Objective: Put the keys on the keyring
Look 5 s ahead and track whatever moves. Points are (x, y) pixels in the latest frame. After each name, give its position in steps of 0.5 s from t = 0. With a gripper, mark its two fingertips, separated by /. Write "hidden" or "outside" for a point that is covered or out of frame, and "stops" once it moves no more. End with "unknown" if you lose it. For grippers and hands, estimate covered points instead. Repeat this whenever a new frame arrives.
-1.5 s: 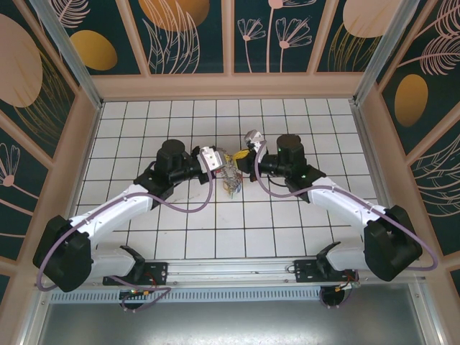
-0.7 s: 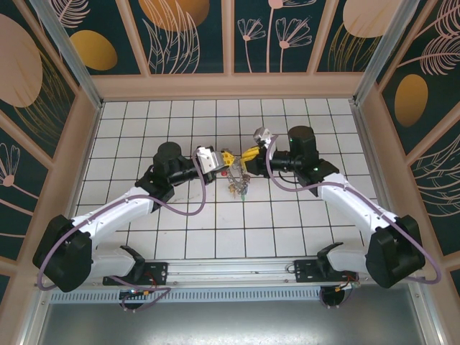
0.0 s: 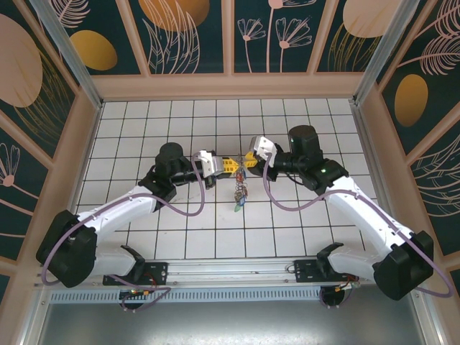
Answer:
metal keyring disc with tagged keys: (241, 180) (241, 180) (241, 180) (241, 180) (241, 183) (241, 184) (240, 187) (241, 175) (241, 170) (236, 179) (238, 179)
robot's left gripper: (238, 166)/(238, 167) (240, 165)/(240, 166) (240, 165)/(240, 166) (241, 167)/(241, 167) (242, 169)/(242, 170) (242, 171)/(242, 171) (241, 167)/(241, 170) (227, 157)/(229, 164) (228, 156)/(230, 167) (232, 163)/(233, 175) (230, 163)/(230, 171)
robot's right gripper: (245, 163)/(246, 158) (242, 169)/(244, 162) (248, 170)/(250, 162) (246, 169)/(248, 162) (246, 171)/(247, 167) (245, 173)/(246, 169) (245, 172)/(245, 171) (245, 163)/(245, 163) (242, 161)/(242, 161) (235, 166)/(235, 166) (234, 167)/(234, 167)

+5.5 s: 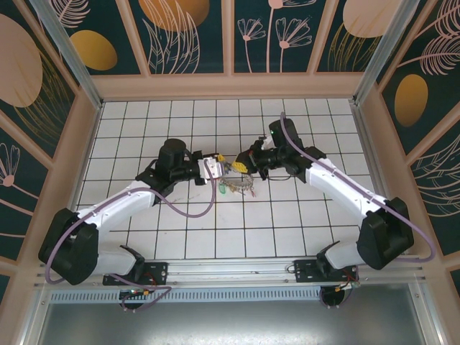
metal keyring disc with tagged keys: (236, 175) (234, 175) (232, 175) (228, 174) (228, 174) (230, 169) (232, 170) (229, 176) (227, 180) stops
robot's left gripper: (224, 160)/(225, 167) (225, 157)/(226, 166) (225, 158)/(226, 165) (226, 159)/(227, 164) (224, 156)/(226, 160) (224, 156)/(224, 156) (224, 155)/(224, 156) (220, 159)/(221, 159) (225, 165)/(225, 166) stops
robot's right gripper: (233, 165)/(234, 165) (231, 161)/(231, 161) (229, 161)/(229, 161) (229, 160)/(229, 160) (228, 158)/(228, 158) (226, 156)/(226, 156) (231, 155)/(232, 159) (242, 145)/(248, 147) (243, 176)/(244, 164) (233, 174)/(234, 163) (230, 173)/(232, 165)

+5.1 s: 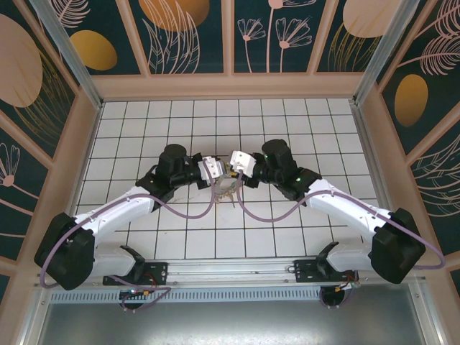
robot's left gripper: (226, 165)/(226, 166) (227, 165)/(227, 166) (227, 166)/(228, 166) (229, 168)/(229, 168) (229, 169)/(229, 170) (229, 170)/(229, 171) (229, 170)/(229, 171) (227, 171)/(227, 171) (227, 171)/(227, 171) (226, 170)/(226, 171) (221, 174)/(222, 175)
robot's right gripper: (231, 169)/(232, 164) (231, 167)/(232, 165) (236, 175)/(238, 165) (236, 178)/(235, 168) (235, 174)/(233, 164) (232, 176)/(230, 169) (229, 177)/(228, 173) (230, 178)/(228, 173) (230, 178)/(228, 173) (228, 174)/(228, 174) (233, 175)/(233, 175)

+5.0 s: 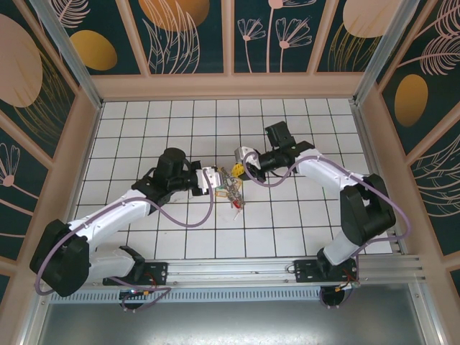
robot's left gripper: (221, 174)/(222, 175) (220, 179)/(220, 180) (222, 176)/(222, 177) (222, 177)/(222, 177) (222, 177)/(222, 178) (222, 176)/(222, 177) (222, 176)/(222, 176) (222, 176)/(222, 176) (218, 181)/(218, 182) (216, 184)/(216, 185) (216, 177)/(217, 177)
robot's right gripper: (233, 175)/(233, 175) (238, 174)/(238, 174) (237, 176)/(236, 167) (226, 177)/(225, 169) (228, 181)/(226, 172) (233, 184)/(231, 174) (226, 184)/(224, 175) (225, 180)/(224, 179) (228, 183)/(228, 183) (233, 183)/(233, 183) (233, 185)/(233, 178)

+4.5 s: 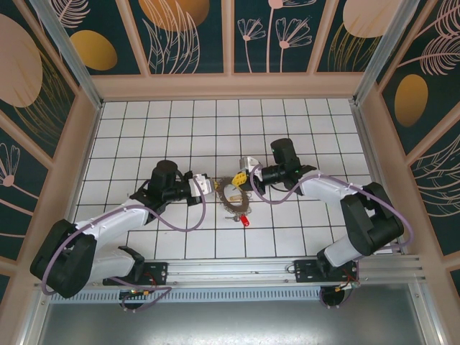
metal keyring disc with tagged keys: (233, 196) (227, 193) (221, 180) (228, 161) (228, 148) (225, 147) (225, 146) (223, 143) (222, 146) (225, 154) (228, 154)
robot's left gripper: (216, 184)/(216, 185) (216, 176)/(217, 177) (220, 156)/(220, 157) (223, 135)/(223, 135) (220, 125)/(221, 125) (220, 128)/(220, 128) (219, 127)/(219, 127) (219, 129)/(219, 129) stops
robot's right gripper: (233, 183)/(233, 183) (233, 186)/(233, 178) (234, 187)/(236, 178) (234, 183)/(239, 173) (224, 176)/(233, 165) (220, 154)/(229, 145) (217, 146)/(221, 143) (217, 145)/(221, 142) (218, 140)/(218, 140) (226, 151)/(226, 151) (230, 139)/(230, 139)

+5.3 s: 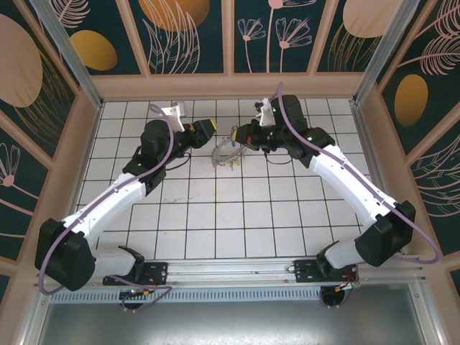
metal keyring disc with tagged keys: (229, 150) (240, 162) (246, 152) (252, 141) (236, 146) (202, 157) (199, 161) (217, 183) (226, 182) stops
robot's left gripper: (205, 123)/(214, 121) (186, 118)/(200, 119) (174, 125)/(189, 125) (167, 130)/(182, 128) (161, 129)/(176, 126) (123, 137)/(137, 130) (124, 147)/(138, 140) (131, 147)/(145, 139) (125, 151)/(147, 138) (114, 127)/(144, 125) (126, 156)/(152, 154)
robot's right gripper: (234, 138)/(234, 138) (246, 146)/(246, 146) (255, 139)/(255, 139) (264, 114)/(264, 114) (255, 122)/(255, 122) (203, 140)/(203, 140) (217, 158)/(217, 158) (243, 191)/(243, 189) (267, 187)/(268, 178) (296, 140)/(326, 130) (312, 163)/(338, 165)

